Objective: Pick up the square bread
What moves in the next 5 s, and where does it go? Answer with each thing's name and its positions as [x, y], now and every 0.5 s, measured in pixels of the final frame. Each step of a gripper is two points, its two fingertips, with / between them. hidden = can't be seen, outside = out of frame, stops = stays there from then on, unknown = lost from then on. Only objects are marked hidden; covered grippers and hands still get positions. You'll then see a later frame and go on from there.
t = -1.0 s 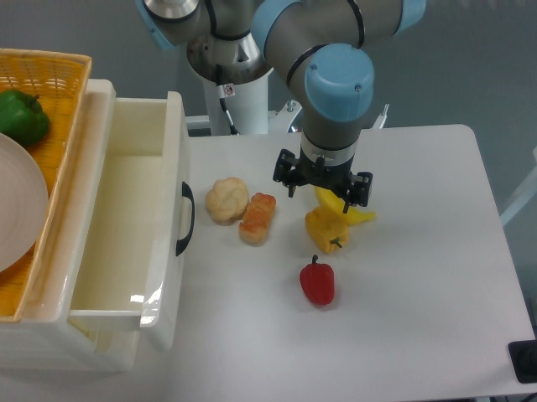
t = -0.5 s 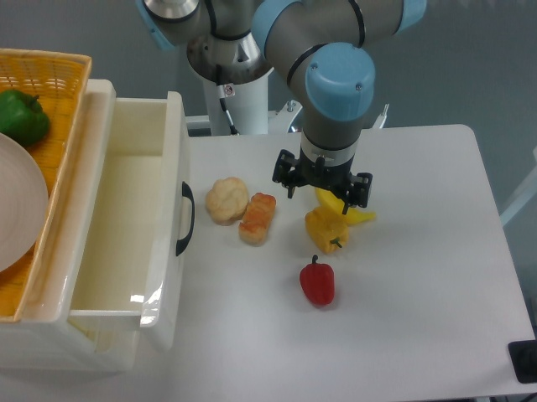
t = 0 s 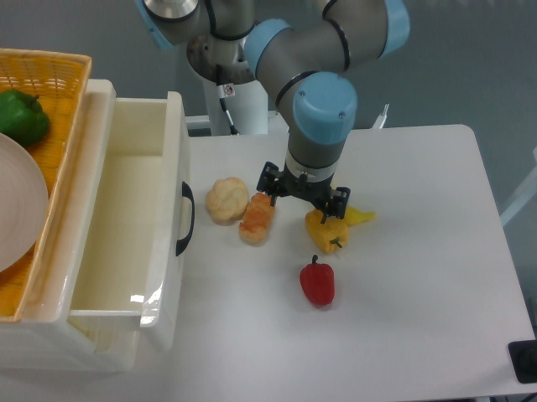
gripper: [320, 220]/[274, 204] [294, 219]/[252, 200] [274, 217]/[236, 196] [274, 220]/[236, 200] [274, 223]/[236, 203] [274, 226]/[236, 206] [274, 225]/[237, 206] [271, 232]/[234, 212] [268, 237]/[236, 220] [255, 231]/[252, 230] [259, 236]/[259, 236]

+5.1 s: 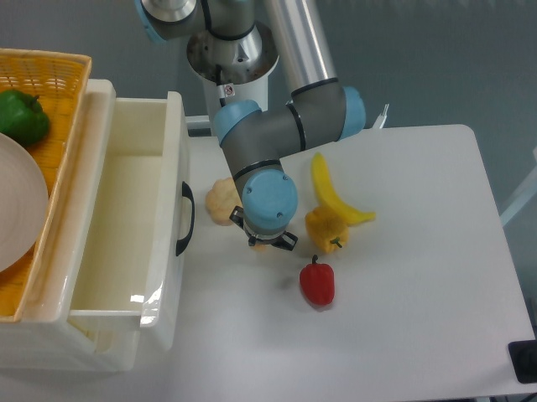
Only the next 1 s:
orange-brown square bread: [264, 226] [283, 221] [294, 214]
gripper: [261, 237]/[261, 237] [283, 231]/[283, 231] [294, 225]/[294, 225]

